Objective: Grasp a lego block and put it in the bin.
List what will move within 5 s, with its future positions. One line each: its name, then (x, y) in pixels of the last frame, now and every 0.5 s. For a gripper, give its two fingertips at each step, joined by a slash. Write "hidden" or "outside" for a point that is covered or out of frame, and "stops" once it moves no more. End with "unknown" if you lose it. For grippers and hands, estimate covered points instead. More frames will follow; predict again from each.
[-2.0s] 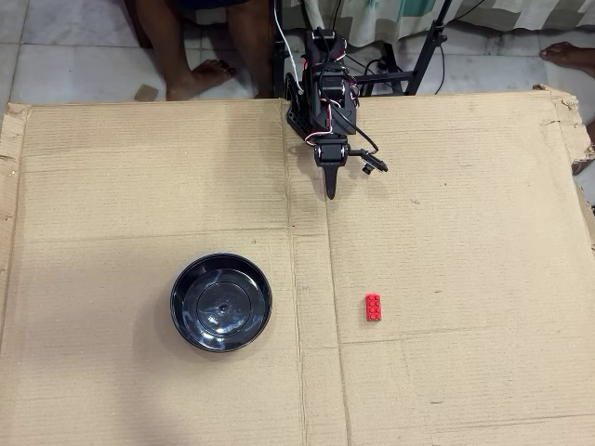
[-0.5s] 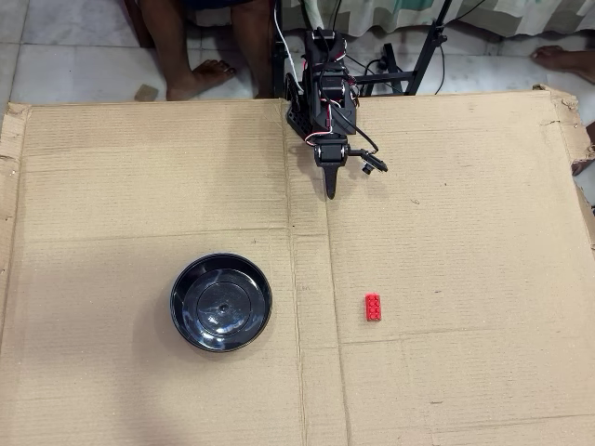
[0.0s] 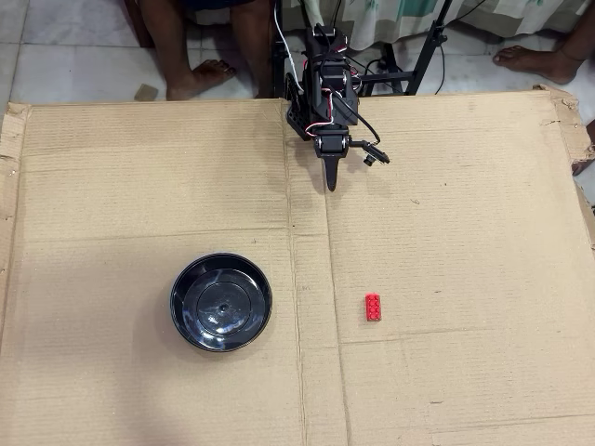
gripper: (331, 191)/(331, 191) (332, 189)/(332, 190) (332, 190)/(332, 190) (334, 185)/(334, 185) (341, 200)/(341, 200) (359, 216)/(358, 216) (368, 225)/(344, 231) (390, 264)/(365, 267) (393, 301)/(368, 304) (388, 305)/(364, 308) (389, 314)/(366, 317)

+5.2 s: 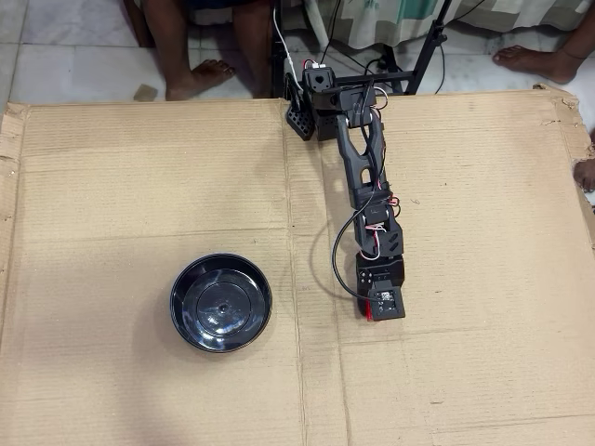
red lego block: (373, 308) (364, 299) (355, 290) (337, 279) (281, 261) (235, 250) (227, 264) (222, 281) (229, 306) (232, 316) (232, 316)
gripper: (389, 315)/(367, 318) (388, 314)/(378, 316) (380, 311)/(369, 312) (349, 287)/(337, 287) (282, 269)/(270, 267) (242, 258)/(231, 254) (228, 282)/(217, 278) (226, 286)/(199, 274) (229, 287)/(195, 273) (274, 276)/(238, 267) (323, 252)/(286, 249)

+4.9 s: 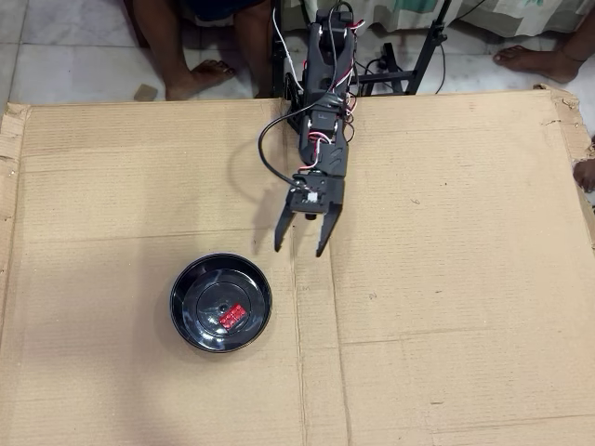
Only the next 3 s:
gripper: (316, 258)/(279, 254) (340, 228)/(306, 228) (345, 216)/(319, 215) (342, 216)/(330, 214) (336, 209)/(335, 212) (332, 201)/(332, 201) (331, 200)/(331, 200)

